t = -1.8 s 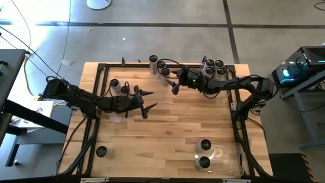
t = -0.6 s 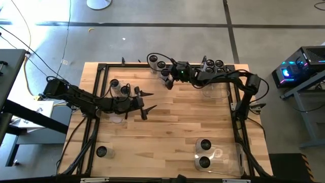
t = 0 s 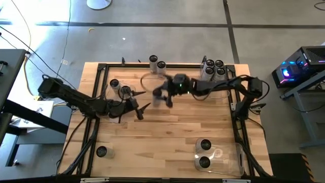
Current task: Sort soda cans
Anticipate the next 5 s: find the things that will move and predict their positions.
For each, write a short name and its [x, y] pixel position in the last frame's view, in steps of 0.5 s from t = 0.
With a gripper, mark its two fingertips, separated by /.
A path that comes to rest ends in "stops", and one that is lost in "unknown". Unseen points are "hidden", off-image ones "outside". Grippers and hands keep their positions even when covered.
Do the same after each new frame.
silver can with dark top: [157, 98] [155, 116] [154, 119] [153, 119] [153, 120] [153, 123] [153, 124] [153, 124] [154, 122] [152, 123] [150, 125]
robot's left gripper: [146, 92]/[151, 102] [139, 102]/[141, 113] [141, 109]/[141, 120] [142, 111]/[142, 122] [143, 113]/[143, 124] [143, 110]/[144, 121] [147, 111]/[147, 121] [156, 119]/[154, 129] [156, 119]/[156, 126] [155, 121]/[151, 129] [154, 124]/[149, 131]
robot's right gripper: [156, 97]/[156, 90] [154, 118]/[152, 109] [155, 122]/[152, 113] [154, 122]/[150, 112] [159, 115]/[157, 104] [164, 115]/[165, 104] [167, 117]/[167, 107] [176, 119]/[177, 108] [173, 129]/[173, 118] [168, 126]/[167, 115] [154, 129]/[151, 117]

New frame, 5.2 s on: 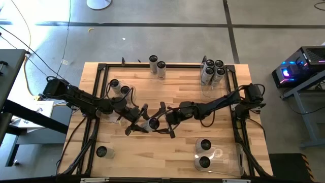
silver can with dark top: [150, 125] [154, 121] [158, 117] [157, 114] [157, 115] stops
robot's left gripper: [154, 124]/[149, 131] [155, 122]/[149, 132] [155, 107]/[155, 121] [150, 105]/[153, 118] [150, 105]/[153, 119] [150, 103]/[154, 116] [149, 104]/[153, 116] [147, 103]/[152, 116] [145, 104]/[150, 117] [155, 103]/[162, 116] [156, 105]/[162, 116]
robot's right gripper: [153, 132]/[149, 120] [152, 131]/[149, 122] [156, 119]/[158, 111] [155, 117]/[158, 110] [155, 120]/[159, 109] [160, 124]/[161, 112] [162, 128]/[162, 116] [163, 130]/[163, 118] [172, 125]/[174, 114] [178, 126]/[181, 114] [179, 126]/[182, 114]

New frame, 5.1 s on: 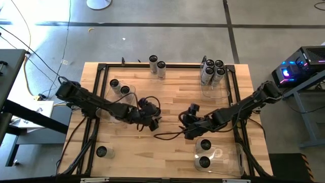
silver can with dark top: [156, 117] hidden [116, 101] [115, 101] [115, 101] [116, 101] [115, 101] [115, 100] hidden hidden hidden
robot's left gripper: [156, 106]/[162, 116] [151, 105]/[152, 115] [118, 91]/[121, 100] [115, 93]/[118, 101] [115, 94]/[119, 101] [115, 93]/[119, 99] [115, 91]/[120, 97] [113, 90]/[120, 96] [114, 90]/[120, 96] [111, 91]/[118, 98] [110, 80]/[118, 88]

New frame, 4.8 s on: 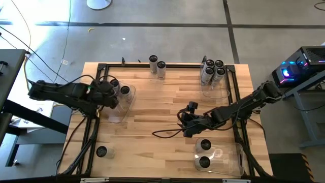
silver can with dark top: [161, 70] [161, 70] [161, 70] [161, 70] [161, 70] [160, 71] [158, 87] [155, 111] [153, 113] [153, 116] [153, 117]
robot's left gripper: [110, 86]/[118, 94] [124, 77]/[131, 87] [136, 79]/[143, 90] [133, 78]/[141, 88] [133, 79]/[141, 89] [134, 80]/[141, 90] [134, 83]/[141, 93] [135, 95]/[141, 106] [136, 98]/[141, 109] stops
robot's right gripper: [178, 123]/[180, 111] [174, 117]/[175, 105] [168, 78]/[175, 69] [162, 73]/[167, 65] [158, 71]/[163, 63] [158, 69]/[162, 63] [157, 87]/[160, 81] [153, 115]/[156, 107] [152, 115]/[155, 108] [152, 119]/[154, 111] [151, 119]/[153, 111]

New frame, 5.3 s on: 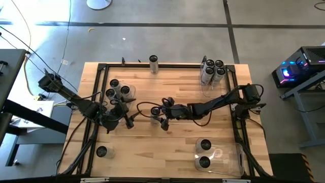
robot's left gripper: [136, 99]/[142, 110] [137, 100]/[142, 111] [142, 103]/[146, 115] [142, 103]/[147, 114] [142, 103]/[147, 114] [142, 103]/[147, 114] [147, 107]/[151, 118] [141, 113]/[144, 124] [140, 114]/[143, 121] [141, 107]/[145, 113] [145, 114]/[147, 121]
robot's right gripper: [153, 117]/[156, 108] [155, 115]/[158, 106] [155, 115]/[158, 106] [154, 117]/[157, 108] [154, 118]/[156, 108] [154, 120]/[156, 109] [160, 117]/[162, 105] [171, 112]/[175, 102] [164, 105]/[167, 99] [163, 110]/[165, 106] [161, 107]/[163, 103]

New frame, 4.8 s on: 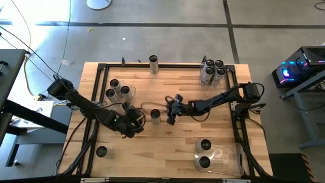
robot's left gripper: [142, 109]/[146, 115] [145, 110]/[148, 117] [142, 106]/[146, 112] [141, 106]/[145, 112] [150, 112]/[153, 121] [152, 111]/[155, 121] [153, 104]/[157, 115] [156, 102]/[162, 110] [156, 103]/[162, 109] [159, 109]/[164, 117] [160, 110]/[164, 120]
robot's right gripper: [164, 111]/[165, 106] [158, 111]/[159, 107] [162, 121]/[163, 116] [173, 119]/[174, 114] [180, 119]/[181, 114] [193, 119]/[195, 114] [193, 116]/[196, 110] stops

